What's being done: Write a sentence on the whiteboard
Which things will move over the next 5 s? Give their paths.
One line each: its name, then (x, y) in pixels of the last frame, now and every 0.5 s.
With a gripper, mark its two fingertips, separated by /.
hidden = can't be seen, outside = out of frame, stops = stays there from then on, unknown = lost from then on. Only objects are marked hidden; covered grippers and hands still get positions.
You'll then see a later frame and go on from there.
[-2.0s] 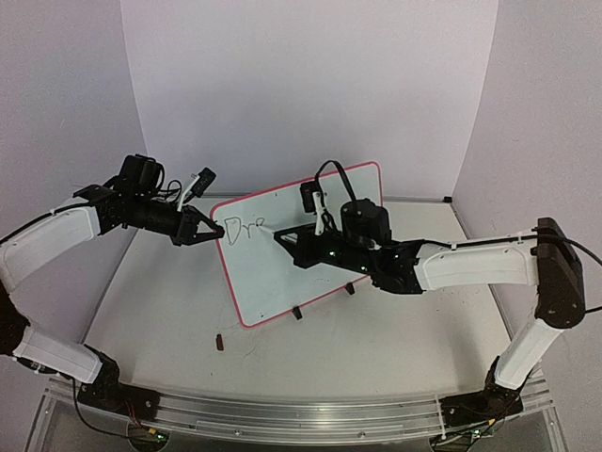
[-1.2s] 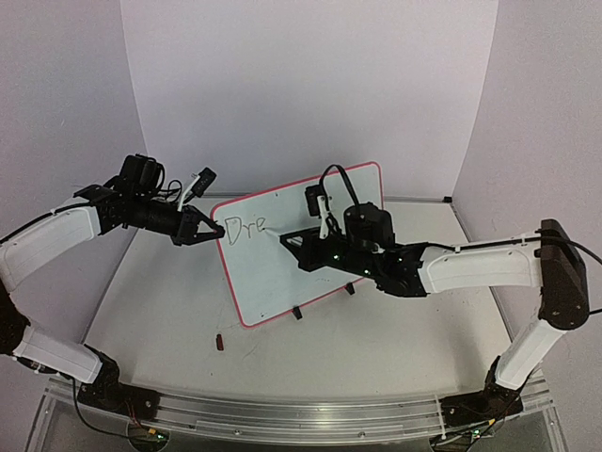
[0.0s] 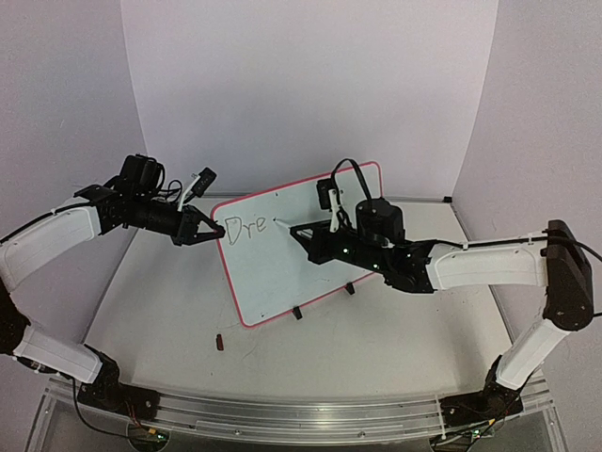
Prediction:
white marker pen: (293, 230) (292, 233) (290, 236) (291, 235) (292, 226) (292, 227) (295, 232) (301, 230) (310, 211) (316, 214) (317, 215)
right gripper: (291, 228)/(290, 233) (289, 231)/(288, 235) (287, 234)/(286, 238) (289, 232)/(288, 236) (288, 223)/(287, 228) (289, 225)/(288, 229) (291, 230)/(290, 234) (297, 227)/(296, 232) (307, 209)/(306, 214) (313, 213)/(312, 218) (313, 213)/(313, 218)

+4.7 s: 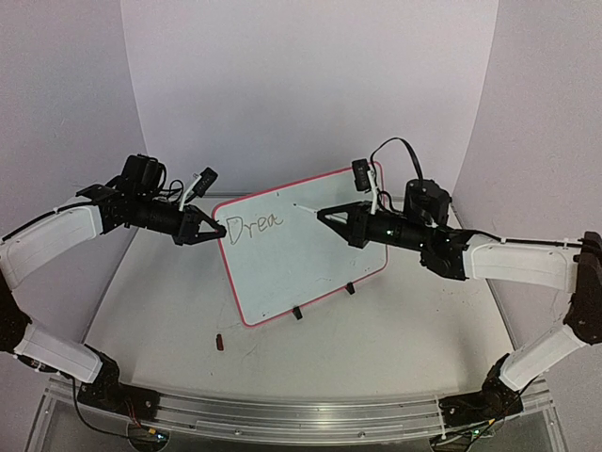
white marker pen: (322, 214) (313, 216) (308, 219) (305, 222) (306, 225) (307, 221) (309, 218) (312, 223) (312, 223) (314, 217) (318, 212)
right gripper: (318, 212)/(317, 218) (309, 214)/(309, 219) (304, 217)/(304, 222) (301, 220)/(301, 225) (303, 223)/(302, 228) (304, 219)/(303, 224) (306, 216)/(305, 221) (309, 221)/(308, 226) (309, 221)/(309, 226) (311, 214)/(310, 219) (315, 211)/(314, 215)

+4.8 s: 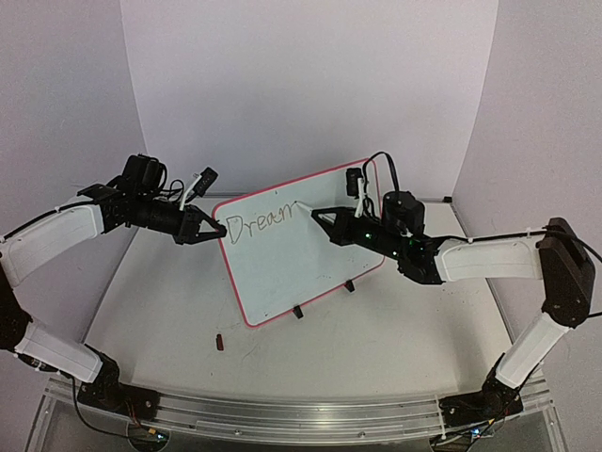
white marker pen: (315, 213) (320, 212) (326, 211) (325, 211) (322, 210) (321, 213) (325, 217) (325, 220) (342, 215) (348, 222) (356, 222)
right gripper: (312, 211)/(311, 216) (318, 210)/(317, 215) (323, 209)/(322, 214) (322, 209)/(321, 214) (319, 208)/(318, 213) (318, 210)/(317, 215) (322, 214)/(322, 219) (322, 218)/(321, 222) (339, 213)/(338, 218) (345, 220)/(344, 224) (354, 219)/(353, 224)

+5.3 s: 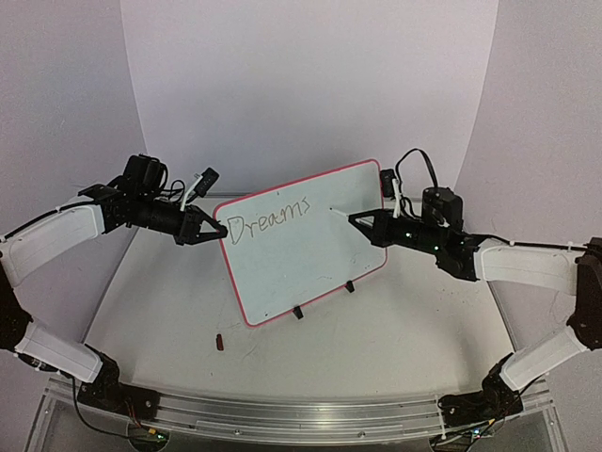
white marker pen: (352, 218) (348, 214) (346, 208) (347, 207) (349, 208) (352, 211) (353, 206) (353, 205) (351, 202) (350, 206) (355, 207)
right gripper: (349, 216)/(348, 220) (346, 211)/(345, 216) (343, 206)/(343, 210) (344, 204)/(343, 209) (346, 206)/(345, 210) (349, 209)/(348, 214) (350, 204)/(349, 209) (351, 202)/(350, 207) (349, 199)/(348, 204) (347, 204)/(346, 209) (353, 204)/(352, 209)

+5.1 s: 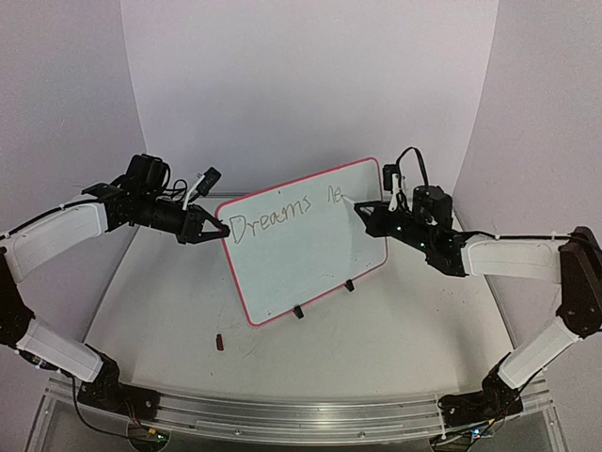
white marker pen: (357, 206) (359, 202) (360, 205) (359, 201) (358, 203) (358, 207) (361, 206) (369, 201) (368, 202) (369, 197) (366, 202)
right gripper: (355, 203)/(354, 208) (358, 199)/(357, 204) (358, 202)/(357, 207) (357, 198)/(356, 203) (356, 201)/(355, 206) (356, 205)/(355, 210) (359, 204)/(358, 208) (367, 198)/(366, 202) (366, 199)/(365, 203) (367, 194)/(366, 199) (365, 199)/(364, 204)

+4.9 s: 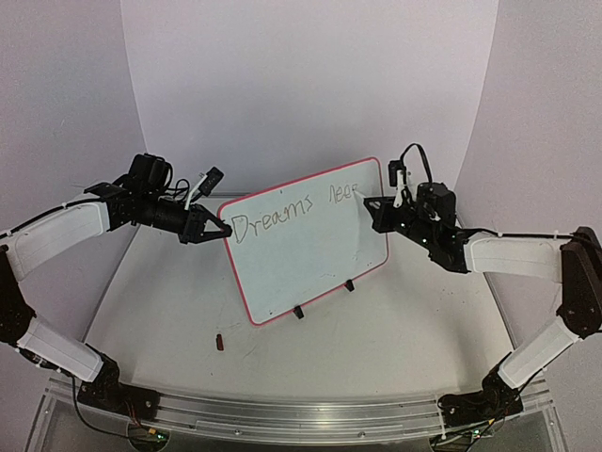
white marker pen: (366, 201) (369, 206) (368, 186) (370, 192) (373, 199) (385, 197) (394, 208) (347, 263) (304, 274) (279, 277) (274, 276)
right gripper: (364, 198)/(363, 202) (367, 204)/(366, 209) (366, 184)/(365, 189) (368, 189)/(368, 194) (371, 196)/(370, 200) (383, 194)/(382, 198) (392, 205)/(391, 210) (343, 261)/(342, 265) (300, 273)/(299, 278) (275, 275)/(275, 280) (269, 274)/(269, 279)

